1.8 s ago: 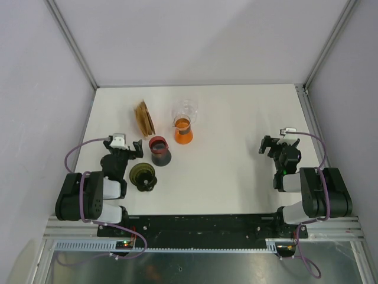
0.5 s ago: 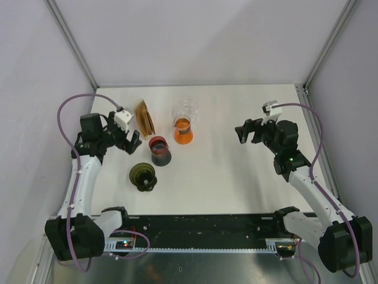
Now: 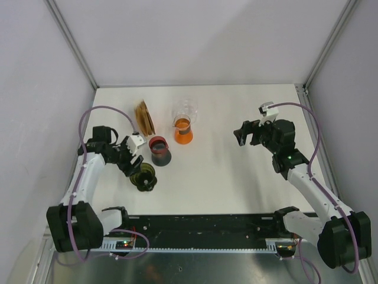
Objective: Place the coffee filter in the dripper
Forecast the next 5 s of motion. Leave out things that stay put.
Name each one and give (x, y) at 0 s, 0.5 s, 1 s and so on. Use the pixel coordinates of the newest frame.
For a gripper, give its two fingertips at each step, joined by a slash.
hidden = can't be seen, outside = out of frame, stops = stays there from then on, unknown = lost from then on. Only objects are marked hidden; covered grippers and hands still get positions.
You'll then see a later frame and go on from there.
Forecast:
olive green dripper: (143, 177) (143, 177) (144, 179) (144, 174) (144, 154) (145, 138) (148, 136) (166, 129) (195, 123) (209, 124) (218, 126)
red-rimmed grey carafe: (160, 151) (160, 151) (160, 151) (160, 151) (160, 151) (160, 151) (160, 151) (160, 151) (160, 151) (162, 151) (174, 156)
robot's left gripper: (134, 158)/(141, 170) (139, 167)/(143, 174) (141, 170)/(141, 170) (140, 165)/(140, 165) (137, 146)/(137, 146) (135, 134)/(135, 134) (135, 131)/(135, 131) (128, 127)/(143, 128) (144, 133)/(155, 135) (149, 138)/(155, 140) (164, 143)/(164, 143)
robot's right gripper: (234, 131)/(252, 126) (232, 132)/(250, 127) (229, 133)/(247, 126) (192, 149)/(206, 134) (161, 158)/(171, 146) (155, 128)/(165, 122) (151, 124)/(152, 124) (171, 121)/(171, 121) (205, 108)/(205, 108) (214, 115)/(215, 115) (223, 114)/(223, 114)

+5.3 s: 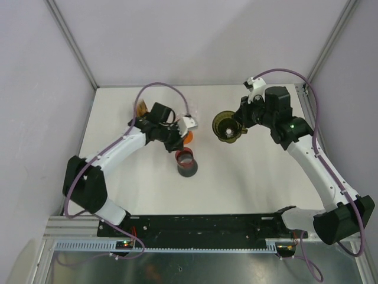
olive green dripper: (227, 127) (243, 130) (249, 132) (246, 132) (233, 135) (220, 137) (221, 141) stops
red-rimmed grey carafe: (186, 162) (208, 158) (217, 157) stops
robot's left gripper: (183, 149)/(183, 149) (214, 146)/(214, 146) (224, 139)/(221, 148) (221, 115)/(221, 132) (168, 96)/(179, 108) (138, 111)/(151, 117) (135, 112)/(148, 118) stops
robot's right gripper: (234, 115)/(234, 115) (251, 122)/(251, 121) (257, 122)/(257, 122) (258, 121)/(259, 121) (238, 120)/(239, 120) (224, 125)/(224, 125) (225, 130)/(225, 130) (224, 131)/(224, 131) (223, 132)/(224, 132) (223, 130)/(224, 130) (220, 129)/(220, 128)

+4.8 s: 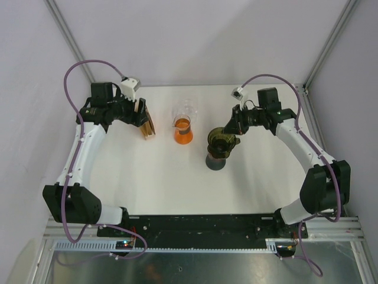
robot's left gripper: (134, 112)/(148, 118) (135, 113)/(149, 119) (136, 114)/(149, 120) (135, 115)/(149, 121) (126, 115)/(134, 116) (131, 122)/(136, 122) (136, 126)/(139, 126) (138, 124)/(139, 124) (139, 124)/(139, 124) (137, 126)/(137, 126) (136, 127)/(138, 127)
robot's right gripper: (222, 131)/(222, 131) (219, 133)/(219, 133) (217, 134)/(219, 131) (214, 132)/(220, 124) (221, 114)/(233, 106) (224, 118)/(236, 111) (224, 118)/(236, 111) (224, 118)/(236, 111) stops

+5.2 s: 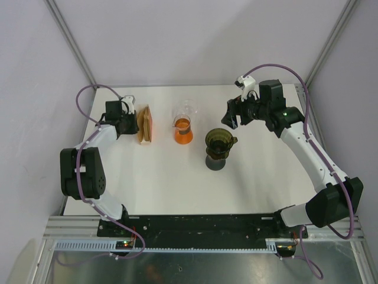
robot's left gripper: (136, 129)/(138, 129) (134, 129)/(136, 130) (135, 130)/(135, 130) (135, 132)/(135, 132) (135, 134)/(135, 134) (134, 132)/(136, 132) (135, 131)/(135, 131) (135, 133)/(135, 133) (135, 138)/(135, 138) (135, 134)/(136, 134) (135, 135)/(135, 135)

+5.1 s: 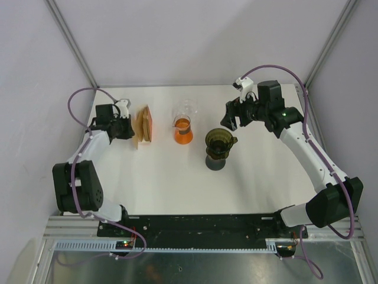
brown paper coffee filter: (136, 130) (129, 124) (149, 123) (170, 138) (171, 140) (180, 120) (189, 99) (179, 107) (181, 103) (182, 101) (183, 100)
robot's left gripper: (134, 134)/(134, 134) (128, 127)/(128, 127) (148, 124)/(148, 124) (163, 143)/(163, 143) (164, 146)/(164, 146) (154, 123)/(161, 134) (157, 100)/(168, 107) (165, 104)/(174, 108) (149, 98)/(159, 99) (160, 102)/(169, 106) (175, 111)/(175, 111)
robot's right gripper: (221, 123)/(233, 114) (220, 122)/(233, 113) (193, 133)/(204, 114) (181, 146)/(184, 122) (178, 142)/(178, 141) (190, 120)/(190, 120) (192, 103)/(192, 103) (184, 110)/(184, 110) (188, 109)/(188, 109) stops

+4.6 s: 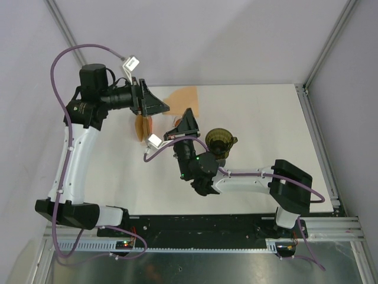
brown paper coffee filter: (182, 101) (183, 100) (181, 99) (185, 104) (189, 109) (194, 114) (207, 122) (210, 126) stops
robot's left gripper: (162, 104)/(170, 107) (175, 111)/(175, 111) (173, 108)/(173, 108) (166, 108)/(166, 108) (176, 116)/(176, 116) (181, 122)/(181, 122) (176, 117)/(180, 128) (182, 115)/(184, 127) (191, 124)/(191, 126) (192, 128)/(192, 128) (192, 126)/(192, 131)
robot's right gripper: (188, 108)/(188, 108) (187, 110)/(187, 110) (183, 119)/(191, 110) (189, 118)/(207, 98) (205, 113)/(215, 98) (195, 114)/(196, 111) (212, 119)/(212, 119) (214, 125)/(214, 125) stops

